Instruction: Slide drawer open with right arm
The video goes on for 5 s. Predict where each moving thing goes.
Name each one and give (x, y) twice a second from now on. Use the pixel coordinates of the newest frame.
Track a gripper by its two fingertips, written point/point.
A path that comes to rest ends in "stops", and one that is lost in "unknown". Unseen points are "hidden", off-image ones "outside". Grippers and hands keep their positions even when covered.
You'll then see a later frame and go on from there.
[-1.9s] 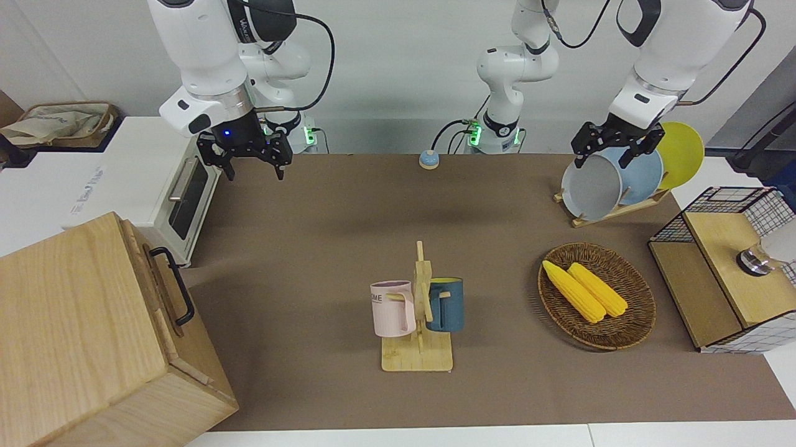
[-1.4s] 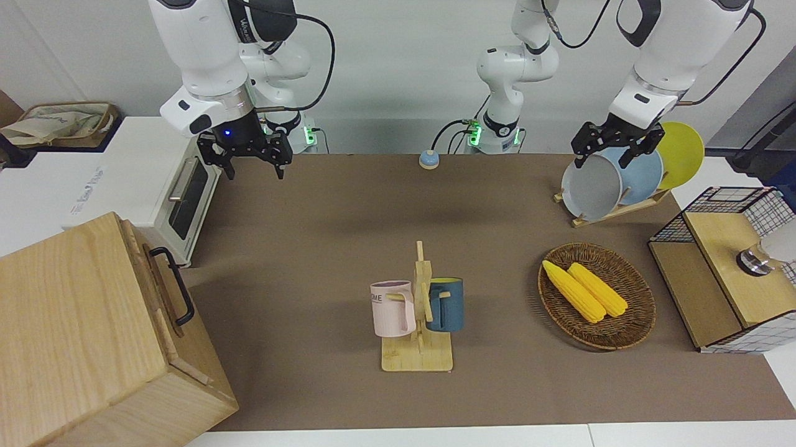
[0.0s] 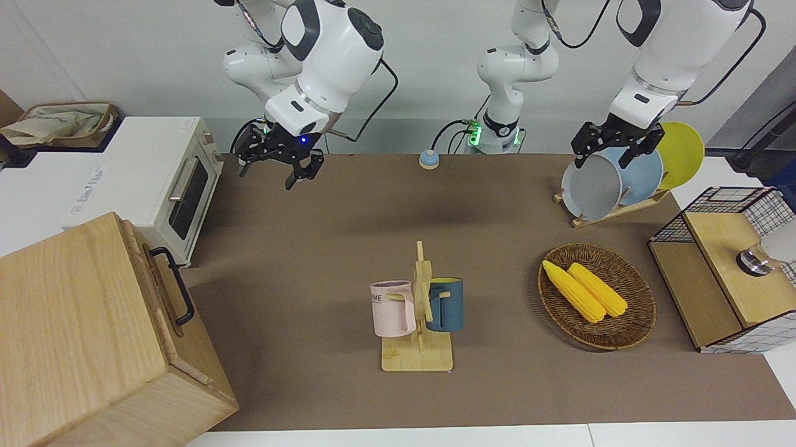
wooden drawer with black handle: (109, 328) (109, 328) (109, 328) (109, 328) (109, 328) (109, 328) (109, 328) (109, 328) (111, 327) (124, 320) (163, 301)
small green packet: hidden hidden hidden hidden hidden hidden hidden hidden hidden (154, 292) (193, 272)
left gripper: (241, 175)/(287, 189) (251, 187)/(287, 205) (255, 202)/(283, 223) (229, 230)/(252, 252) (206, 246)/(227, 269) (183, 259)/(205, 282) (164, 271)/(184, 293) (165, 279)/(177, 291) (169, 281)/(175, 288) (184, 273)/(190, 281) (227, 252)/(234, 259)

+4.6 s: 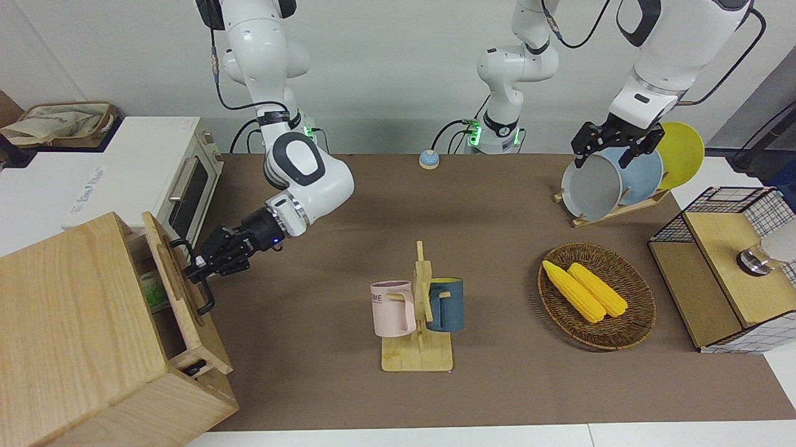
wooden drawer with black handle: (127, 319) (170, 297) (199, 282) (217, 273) (223, 270) stops
small green packet: (154, 292) (200, 269) (233, 253) (252, 242) (259, 239) stops
left gripper: (187, 272)/(193, 279) (235, 248)/(241, 256) (267, 232)/(273, 239) (286, 222)/(292, 230) (293, 218)/(299, 227) (292, 208)/(304, 229) (299, 202)/(312, 228) (324, 193)/(335, 220) (335, 185)/(352, 212) (325, 178)/(358, 200) (292, 171)/(338, 183)

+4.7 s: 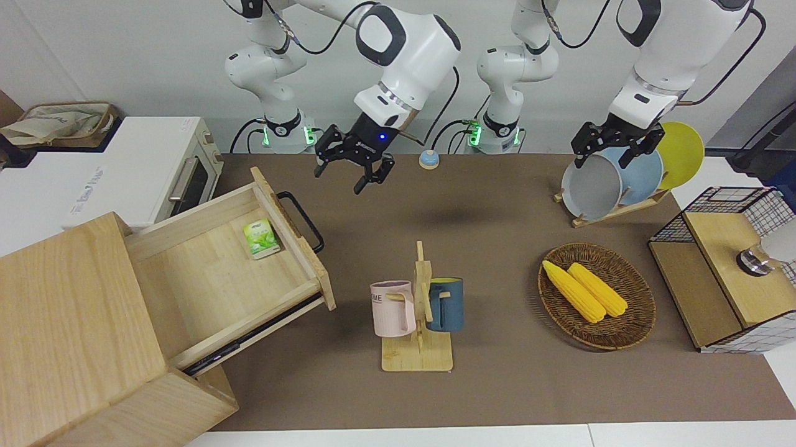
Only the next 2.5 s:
left gripper: (316, 174)/(357, 192) (272, 169)/(321, 175) (222, 175)/(273, 176) (183, 181)/(233, 178) (183, 184)/(232, 182) (191, 187)/(240, 184)

